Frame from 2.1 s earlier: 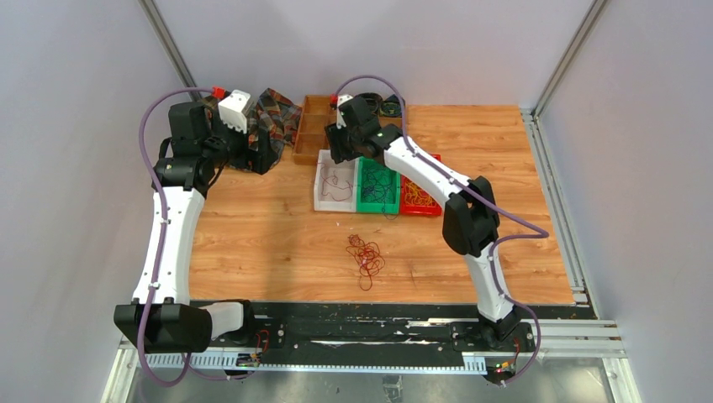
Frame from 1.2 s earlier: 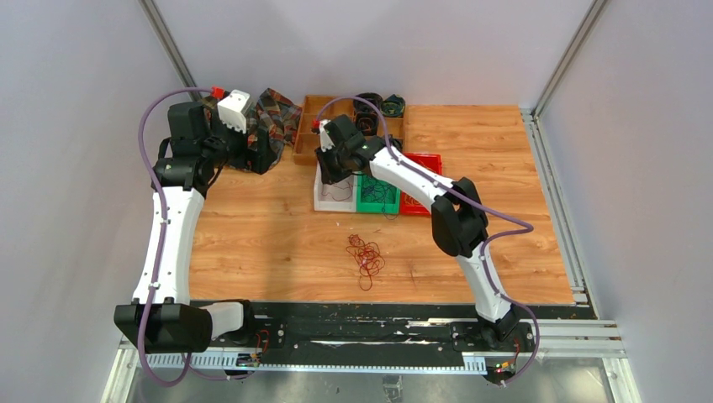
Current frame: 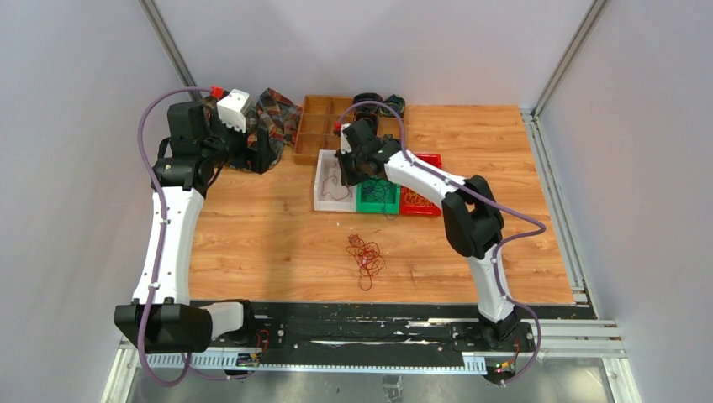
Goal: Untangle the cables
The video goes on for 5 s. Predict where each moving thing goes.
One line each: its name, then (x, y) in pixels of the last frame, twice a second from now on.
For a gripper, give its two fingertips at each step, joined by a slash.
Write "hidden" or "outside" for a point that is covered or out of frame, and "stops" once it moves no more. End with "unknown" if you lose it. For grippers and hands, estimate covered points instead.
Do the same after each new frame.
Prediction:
red cable: (365, 259) (365, 259) (365, 259) (365, 259) (365, 259) (364, 261) (356, 257) (338, 245) (328, 247) (348, 251) (348, 256)
red cable: (364, 256) (364, 256) (364, 256) (364, 256) (364, 256) (364, 258) (357, 255) (339, 242) (329, 243) (341, 234) (334, 219)
robot's left gripper: (246, 142)/(276, 154) (247, 142)/(277, 154) (248, 143)/(278, 154) (249, 147)/(278, 159) (263, 174)/(287, 190) (297, 204)/(312, 227) (318, 220)/(327, 242) (322, 213)/(329, 236) (330, 222)/(330, 227) (327, 224)/(327, 224) (325, 216)/(325, 216)
robot's right gripper: (342, 184)/(342, 184) (336, 183)/(337, 182) (330, 179)/(343, 172) (331, 163)/(349, 155) (363, 248)/(374, 240) (363, 253)/(363, 252) (354, 245)/(355, 244) (338, 224)/(338, 223) (330, 222)/(330, 222) (341, 218)/(347, 212) (327, 220)/(342, 205)

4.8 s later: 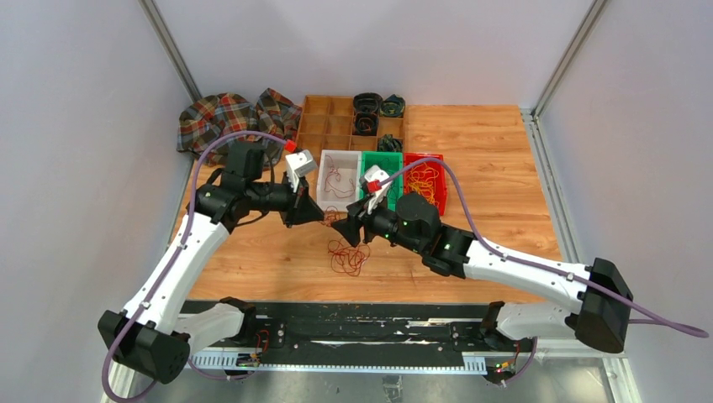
red cable: (335, 220) (332, 217) (336, 220) (335, 212) (333, 207) (328, 207) (324, 208) (319, 207) (316, 209) (328, 205) (328, 180)
robot's left gripper: (324, 216)/(324, 217) (328, 218)/(328, 218) (331, 214)/(331, 214) (329, 206)/(329, 206) (329, 207)/(329, 207) (327, 200)/(327, 201) (327, 201)/(327, 201) (327, 205)/(327, 205) (329, 200)/(329, 200) (330, 182)/(330, 182) (325, 152)/(325, 152)
robot's right gripper: (332, 222)/(346, 207) (324, 210)/(340, 198) (320, 209)/(333, 200) (344, 229)/(355, 222) (341, 206)/(355, 194) (338, 217)/(352, 201) (323, 202)/(340, 187) (312, 192)/(330, 177) (302, 196)/(315, 187) (316, 212)/(324, 207) (341, 220)/(344, 219)

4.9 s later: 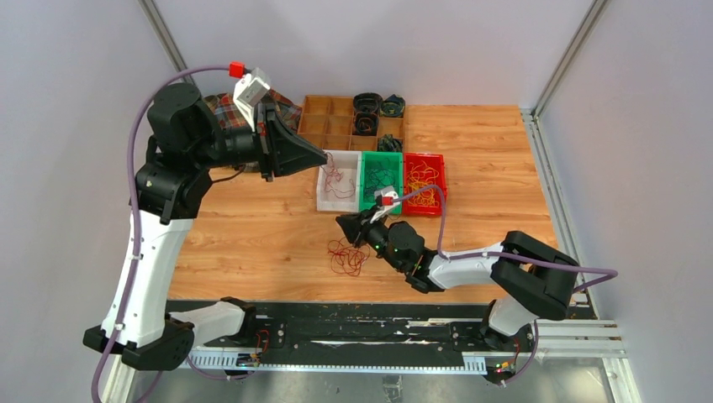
red cable: (333, 178) (305, 191) (312, 185) (334, 175) (335, 179) (337, 186) (338, 188) (341, 187) (342, 187) hidden hidden
robot's left gripper: (327, 158)/(327, 158) (310, 133)/(310, 133) (328, 147)/(328, 147) (340, 147)/(340, 147) (341, 143)/(341, 143) (345, 179)/(345, 179) (349, 177)/(353, 180) (339, 157)/(359, 171) (332, 198)/(343, 216) (348, 245)/(351, 257) (349, 239)/(349, 240)
robot's right gripper: (337, 217)/(340, 216) (349, 227)/(356, 224) (362, 216)/(378, 211) (380, 214)/(397, 210) (388, 219)/(405, 214) (391, 219)/(407, 215) (390, 220)/(406, 216) (387, 222)/(403, 217) (382, 226)/(397, 221) (394, 232)/(407, 227) (394, 235)/(405, 231)

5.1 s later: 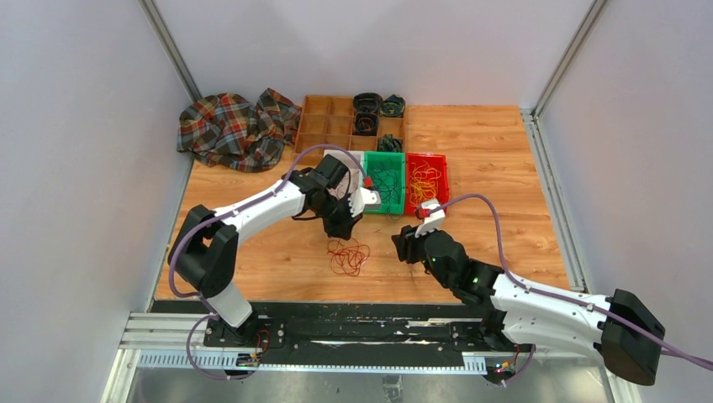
red cable: (348, 256) (348, 256) (348, 255) (345, 246) (342, 243) (342, 239) (353, 226) (362, 216) (349, 191) (338, 185) (341, 167)
robot's left gripper: (350, 238)/(350, 239) (346, 232)/(349, 247) (347, 242)/(347, 243) (346, 223)/(346, 223) (347, 222)/(347, 222) (346, 218)/(346, 218) (346, 171)/(346, 171) (331, 125)/(331, 125) (291, 59)/(291, 59) (308, 80)/(308, 81) (317, 79)/(317, 79)
robot's right gripper: (393, 235)/(405, 231) (391, 237)/(405, 231) (390, 236)/(403, 231) (354, 220)/(372, 209) (345, 222)/(363, 209) (332, 214)/(349, 202) (347, 234)/(361, 225) (360, 240)/(377, 232) (379, 252)/(396, 242) (380, 233)/(401, 220) (399, 206)/(430, 202)

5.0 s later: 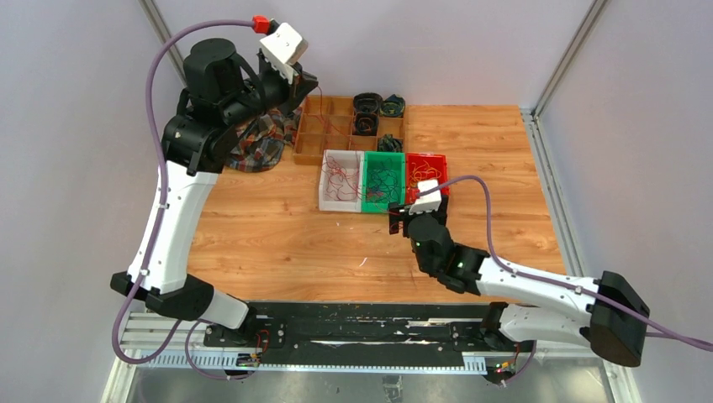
red cable: (344, 165) (316, 190) (272, 225) (300, 201) (333, 192) (333, 177) (334, 163) (337, 170) (339, 178) (341, 185) (341, 187)
robot's left gripper: (317, 80)/(317, 80) (287, 100)/(287, 100) (265, 143)/(265, 143) (281, 126)/(281, 126) (310, 99)/(310, 99) (321, 82)/(321, 82) (322, 61)/(322, 61) (335, 90)/(335, 90) (343, 118)/(343, 118) (345, 159)/(346, 159) (350, 171)/(355, 178)
robot's right gripper: (395, 205)/(425, 200) (430, 193)/(458, 200) (435, 174)/(458, 185) (431, 169)/(452, 176) (434, 175)/(455, 181) (434, 179)/(455, 185) (434, 181)/(454, 187) (435, 183)/(455, 189) (435, 185)/(455, 191) stops

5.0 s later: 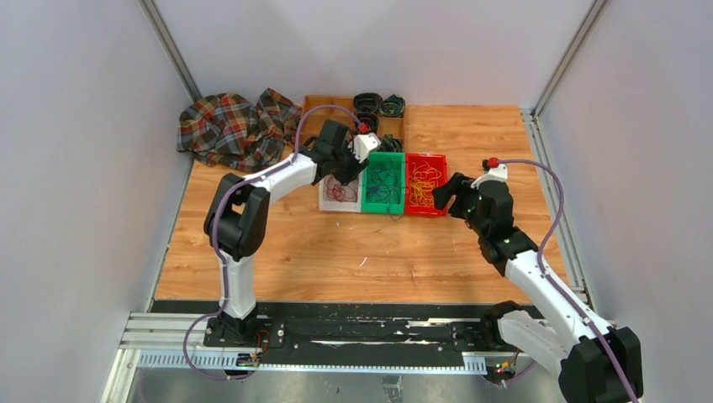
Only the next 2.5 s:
robot's left gripper: (350, 169)/(356, 178) (337, 134)/(356, 159) (264, 175)/(292, 187) (250, 208)/(278, 215) (239, 201)/(270, 204) (251, 197)/(280, 202)
robot's right gripper: (435, 189)/(457, 195) (442, 178)/(471, 184) (492, 200)/(522, 211) (488, 210)/(518, 219) (470, 205)/(501, 207) (471, 203)/(502, 205)

